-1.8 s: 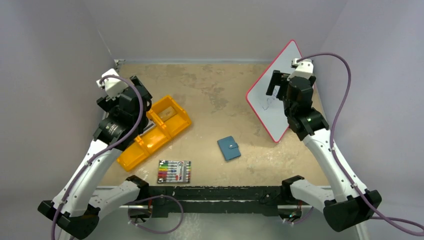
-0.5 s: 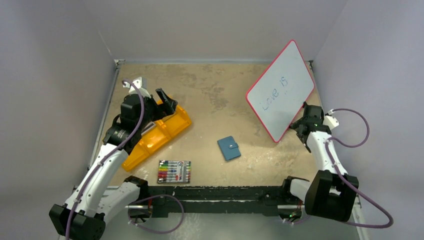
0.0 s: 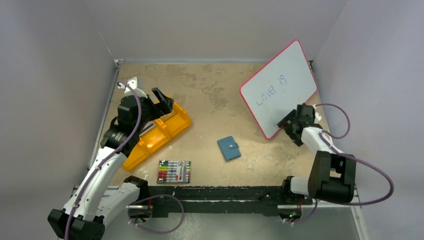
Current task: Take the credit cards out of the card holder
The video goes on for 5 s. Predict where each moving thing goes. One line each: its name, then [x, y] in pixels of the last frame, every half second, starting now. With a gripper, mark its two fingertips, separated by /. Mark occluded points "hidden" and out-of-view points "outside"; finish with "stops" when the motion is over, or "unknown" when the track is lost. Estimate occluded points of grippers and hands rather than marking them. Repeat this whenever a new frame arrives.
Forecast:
red-framed whiteboard: [278, 89] [281, 80] [285, 76] stops
yellow three-compartment tray: [148, 133] [148, 133] [148, 133] [148, 133] [154, 129] [165, 125] [180, 122] [192, 119] stops
robot's left gripper: [155, 106]/[173, 100] [154, 107]/[172, 101] [154, 108]/[172, 101] [163, 115]/[181, 109] [171, 101]/[187, 95] [188, 98]/[202, 95] [215, 104]/[228, 103] [225, 100]/[238, 97] [216, 92]/[231, 89] [196, 140]/[211, 138] [193, 174]/[210, 172]
robot's right gripper: [280, 127]/[292, 139] [267, 111]/[281, 120] [266, 104]/[280, 110] [255, 105]/[270, 108] [254, 114]/[270, 116] [254, 117]/[270, 119] [252, 121]/[266, 123] [243, 133]/[255, 133] [236, 136]/[247, 135] [242, 127]/[256, 129] [244, 125]/[259, 128]

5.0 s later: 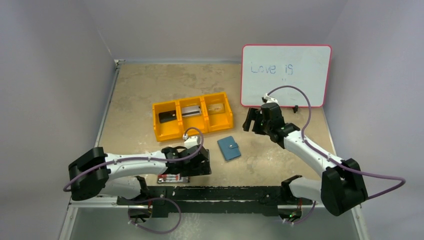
pack of coloured markers: [174, 172] [154, 169] [146, 168] stops
blue card holder: [229, 148] [229, 148] [229, 148] [222, 147] [213, 150] [207, 157] [207, 160] [207, 161] [208, 162] stops
robot's left gripper: [193, 173]/[210, 172] [172, 168]/[189, 161] [165, 159]/[181, 149] [184, 144]/[201, 137] [188, 147]/[204, 141] [196, 152]/[206, 148] [200, 151]/[205, 150] [200, 152]/[206, 151] [198, 152]/[205, 152] stops
robot's right gripper: [244, 125]/[259, 128] [241, 128]/[256, 129] [229, 139]/[240, 138] [224, 145]/[232, 143] [212, 147]/[218, 146] [207, 155]/[212, 156] [212, 156]/[215, 157] [219, 152]/[223, 153] [214, 152]/[222, 151] [211, 155]/[218, 154] [217, 156]/[219, 155]

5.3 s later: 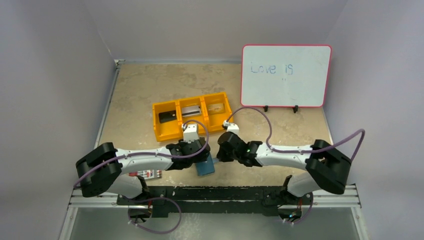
blue card holder: [205, 164] [213, 155] [211, 156] [215, 153] [218, 154] [215, 153] [214, 153] [211, 153] stops
robot's left gripper: [192, 154]/[204, 153] [187, 146]/[201, 144] [185, 148]/[198, 145] [192, 149]/[205, 148] [207, 147]/[220, 147] [216, 147]/[226, 147] [221, 150]/[229, 150] [215, 148]/[227, 148] [211, 146]/[223, 145] [209, 144]/[221, 143] [196, 144]/[209, 143]
robot's right gripper: [218, 155]/[218, 155] [214, 147]/[214, 147] [213, 147]/[213, 147] [235, 151]/[235, 151] [239, 152]/[240, 152] [237, 147]/[239, 148] [232, 140]/[234, 141] [226, 148]/[227, 149] [224, 150]/[227, 150] [221, 153]/[225, 154] [223, 154]/[223, 154]

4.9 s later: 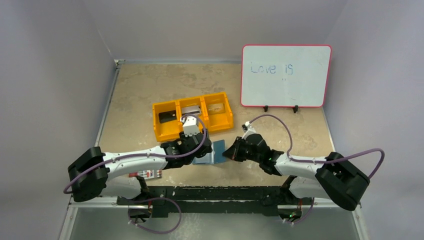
blue card holder: [209, 153] [211, 159] stops
robot's left gripper: [197, 144]/[210, 142] [190, 155]/[200, 154] [194, 156]/[201, 156] [193, 157]/[200, 156] [191, 157]/[199, 156] [187, 157]/[196, 156] [192, 152]/[200, 151] [201, 149]/[208, 147] [200, 158]/[208, 154] [197, 160]/[205, 156] [206, 158]/[214, 155]
robot's right gripper: [223, 154]/[223, 154] [226, 160]/[226, 160] [227, 151]/[232, 152] [220, 141]/[220, 141] [205, 159]/[213, 157] [208, 157]/[208, 157] [210, 158]/[210, 158] [210, 159]/[210, 159] [210, 159]/[210, 159] [210, 159]/[210, 159] [212, 159]/[213, 159]

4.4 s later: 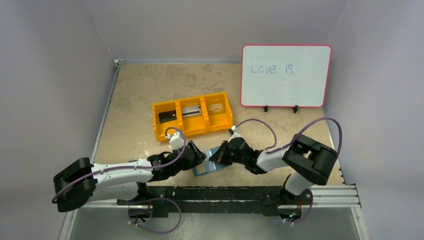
robot's left gripper: [197, 159]/[205, 155] [205, 159]/[213, 155] [215, 153]/[223, 151] [220, 156]/[228, 153] [208, 149]/[218, 146] [193, 154]/[204, 151] [194, 158]/[203, 157] [196, 157]/[202, 157] [197, 155]/[201, 155] [196, 158]/[203, 158] [195, 158]/[205, 158]
robot's right gripper: [209, 159]/[209, 159] [210, 159]/[211, 160] [225, 151]/[231, 155] [235, 154]/[237, 154] [225, 159]/[226, 160] [210, 159]/[212, 159] [209, 159]/[211, 160] [212, 159]/[213, 159] [209, 159]/[211, 159] [209, 154]/[211, 155] [211, 155]/[213, 155]

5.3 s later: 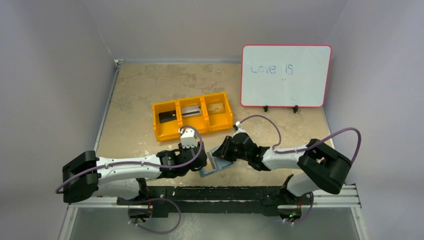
robot's left gripper: [196, 156]/[206, 156] [201, 162]/[208, 160] [204, 161]/[210, 160] [206, 160]/[209, 160] [207, 159]/[210, 159] [207, 159]/[209, 158] [209, 159]/[211, 158] [209, 159]/[211, 158] [209, 159]/[211, 158] [209, 158]/[211, 158] [203, 161]/[210, 162]
robot's right gripper: [213, 154]/[215, 155] [212, 157]/[214, 157] [212, 158]/[213, 158] [215, 159]/[215, 159] [217, 161]/[217, 161] [218, 161]/[218, 161] [220, 162]/[220, 162] stops

